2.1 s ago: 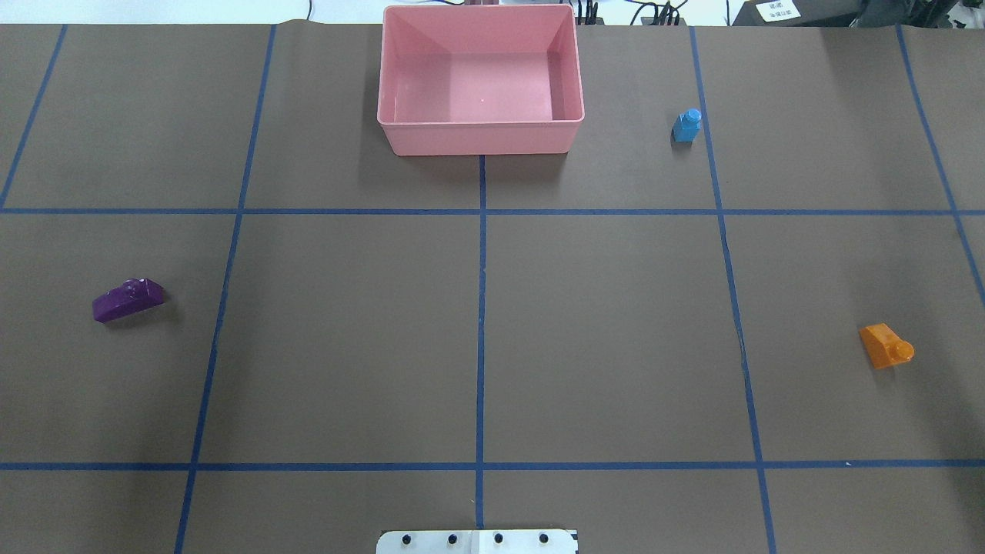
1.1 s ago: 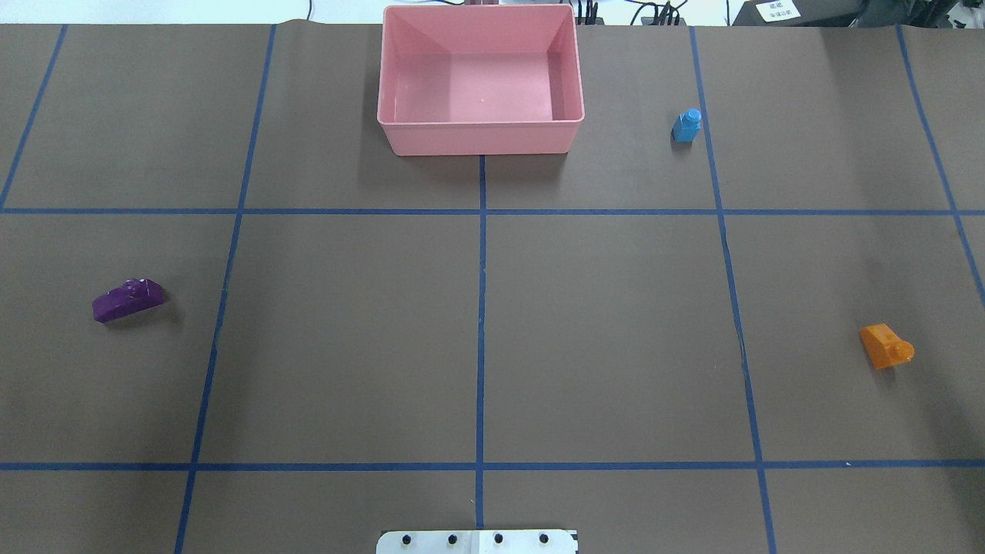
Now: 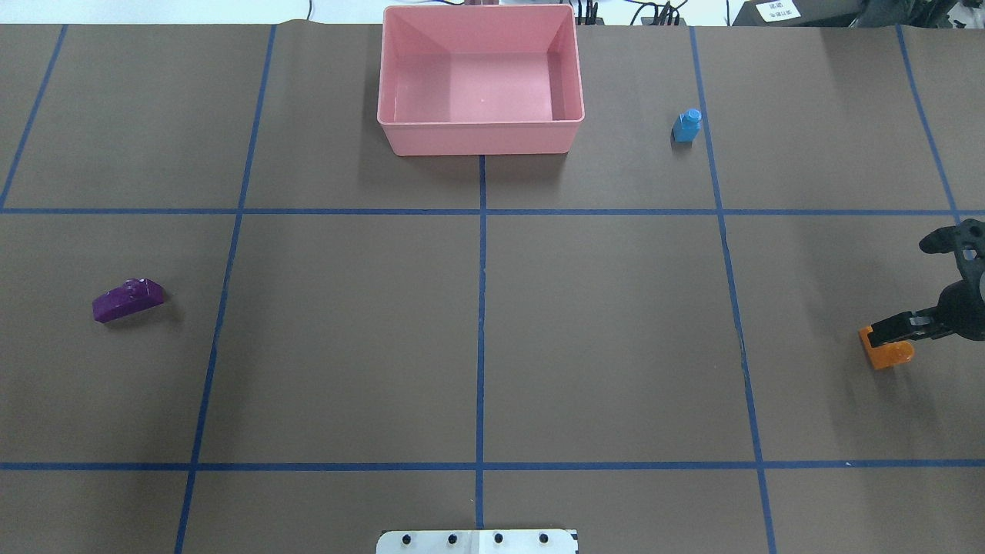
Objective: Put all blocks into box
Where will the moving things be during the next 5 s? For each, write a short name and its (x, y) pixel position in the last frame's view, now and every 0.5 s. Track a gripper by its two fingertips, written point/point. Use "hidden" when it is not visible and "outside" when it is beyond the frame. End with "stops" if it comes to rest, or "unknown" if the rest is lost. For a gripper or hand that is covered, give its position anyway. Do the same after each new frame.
orange block: (885, 346) (884, 346) (876, 337) (809, 264) (726, 171) (664, 85) (617, 56) (572, 67) (563, 71) (537, 109) (534, 112)
robot's right gripper: (876, 340)/(932, 333) (872, 353)/(924, 345) (868, 345)/(889, 342) (798, 268)/(819, 266) (709, 175)/(731, 174) (649, 81)/(671, 81) (604, 38)/(625, 39) (556, 67)/(575, 69) (547, 76)/(570, 78) (533, 51)/(587, 57) (577, 31)/(636, 38)

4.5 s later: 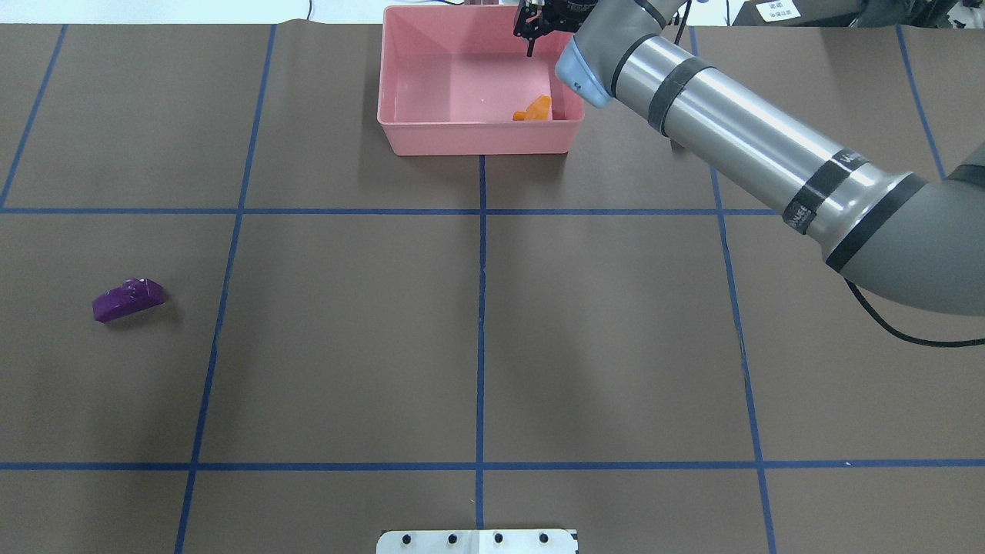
purple block: (129, 299) (129, 299) (129, 299) (129, 299) (129, 299) (134, 299) (141, 299) (228, 238) (300, 170) (368, 101) (412, 69)
robot's left gripper: outside outside (12, 228)/(48, 259) (91, 264)/(125, 299) (114, 290)/(143, 325) (131, 305)/(146, 323) (143, 296)/(158, 305) (227, 238)/(246, 236) (331, 156)/(352, 149) (392, 88)/(412, 80) (396, 58)/(416, 51)
robot's right gripper: (533, 47)/(588, 54) (586, 32)/(645, 39) (703, 85)/(765, 86) (778, 138)/(842, 135) (783, 143)/(847, 139) (782, 143)/(846, 140) (782, 143)/(846, 139) (776, 139)/(840, 135) (753, 119)/(811, 112) (734, 104)/(789, 96) (722, 95)/(776, 86)

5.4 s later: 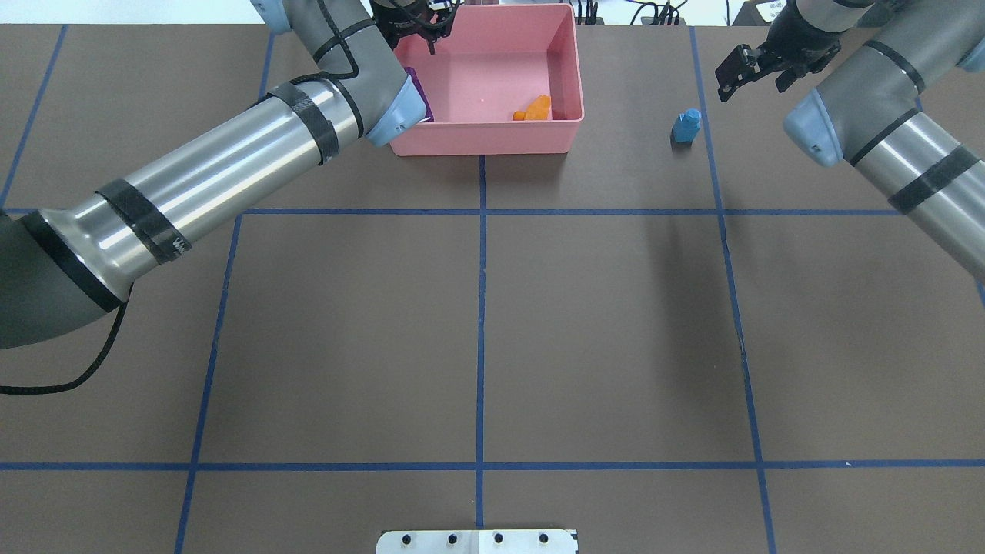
small blue block: (686, 126) (686, 126) (686, 126) (685, 125) (658, 120) (597, 107) (536, 95) (511, 83) (506, 74) stops
robot's left gripper: (395, 64)/(442, 52) (391, 91)/(445, 77) (394, 95)/(448, 82) (400, 103)/(455, 89) (404, 105)/(458, 91) (396, 110)/(450, 97) (340, 135)/(392, 131) (311, 146)/(362, 143) (230, 188)/(281, 188) (91, 265)/(144, 276) outside
robot's right gripper: (725, 101)/(778, 92) (705, 99)/(757, 91) (666, 114)/(714, 108) (666, 130)/(695, 126) (657, 93)/(676, 94) (589, 20)/(609, 27) (535, 44)/(557, 51) (514, 64)/(567, 78) (557, 88)/(616, 96) (667, 137)/(731, 138) (735, 174)/(802, 171)

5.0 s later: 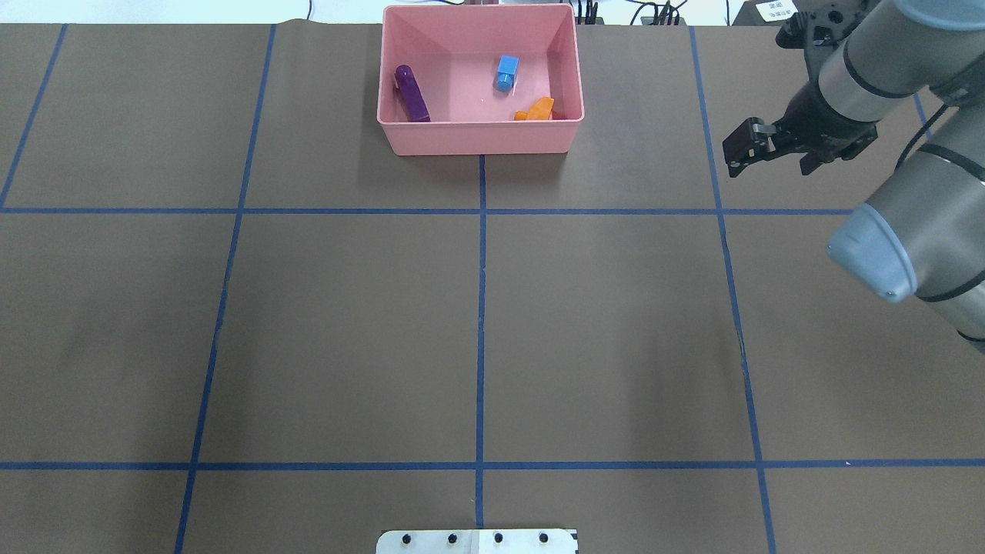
robot's right gripper: (731, 171)/(797, 169) (756, 186)/(824, 182) stops

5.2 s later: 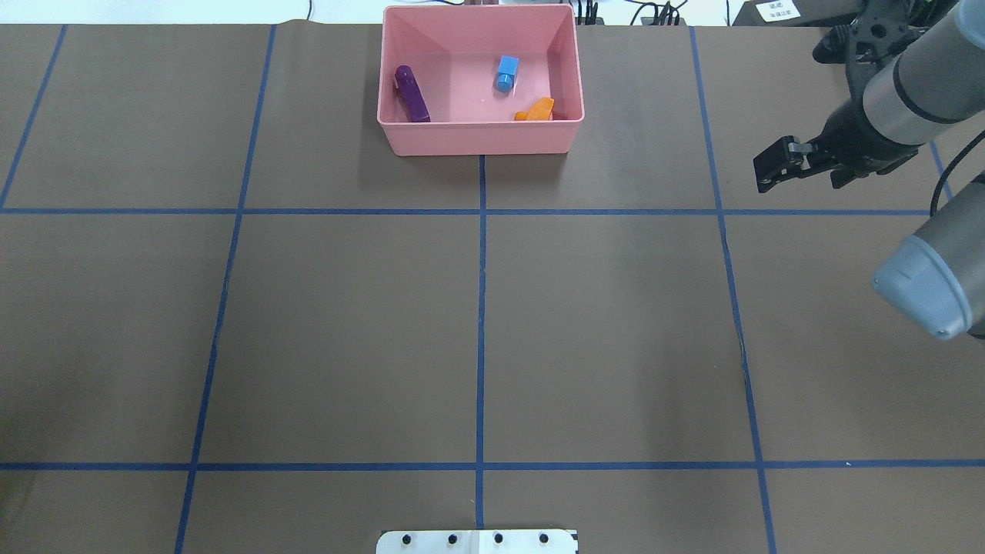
long blue block: hidden hidden hidden hidden (37, 472) (214, 274) (344, 165) (396, 111) (442, 60) (460, 84) (462, 86)
robot's left gripper: outside outside outside outside (99, 374)/(112, 369) (211, 250)/(227, 242) (330, 138)/(349, 126) (413, 62)/(433, 50) (422, 54)/(440, 42) (428, 89)/(480, 65) (347, 146)/(402, 137)
robot's right gripper: (761, 187)/(830, 182) (762, 187)/(830, 183) (769, 191)/(837, 186) (824, 210)/(892, 199) (935, 245)/outside outside outside outside outside outside outside

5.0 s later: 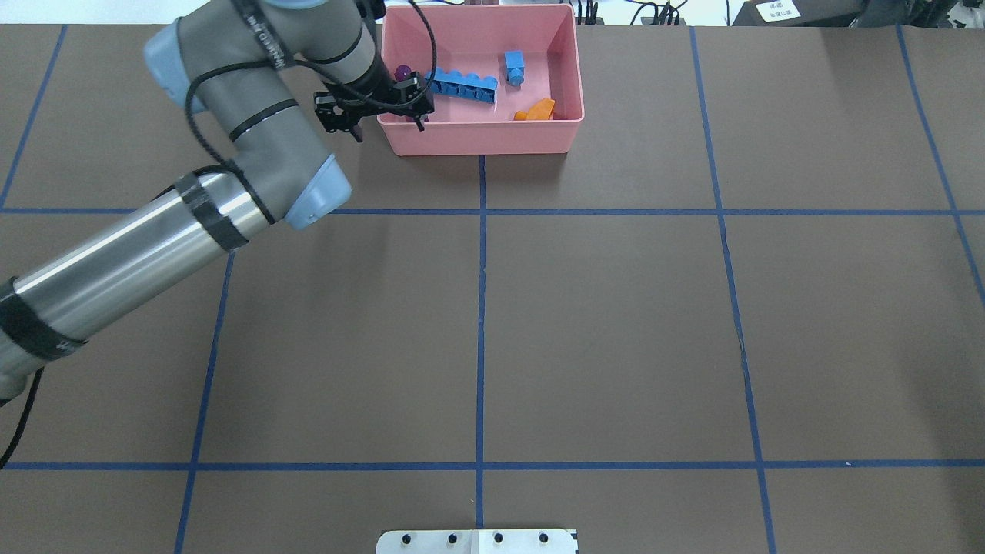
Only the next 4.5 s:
green block: hidden hidden hidden hidden hidden hidden hidden hidden (948, 114) (808, 74)
robot's left gripper: (355, 140)/(411, 130) (282, 183)/(338, 181) (274, 186)/(331, 184) (273, 186)/(331, 184) (270, 186)/(329, 185) (265, 190)/(324, 188) (223, 209)/(283, 213) (117, 205)/(177, 225) outside/(38, 214) outside
robot's right gripper: outside outside outside outside outside outside outside outside outside (796, 72)/(820, 76)

